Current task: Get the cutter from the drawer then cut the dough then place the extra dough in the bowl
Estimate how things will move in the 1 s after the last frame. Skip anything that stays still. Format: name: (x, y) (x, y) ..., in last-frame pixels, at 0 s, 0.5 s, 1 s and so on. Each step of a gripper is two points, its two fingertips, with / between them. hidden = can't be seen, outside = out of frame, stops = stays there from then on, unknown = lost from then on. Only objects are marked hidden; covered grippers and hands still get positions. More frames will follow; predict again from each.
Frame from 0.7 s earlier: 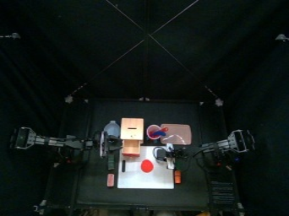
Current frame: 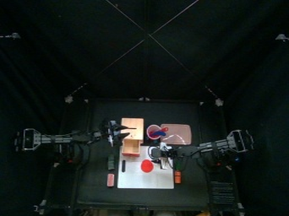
left gripper: (130, 133)/(129, 128) (135, 119)/(134, 115) (134, 117)/(133, 113)
right gripper: (152, 154)/(151, 161) (145, 161)/(146, 168) (137, 163)/(138, 170)

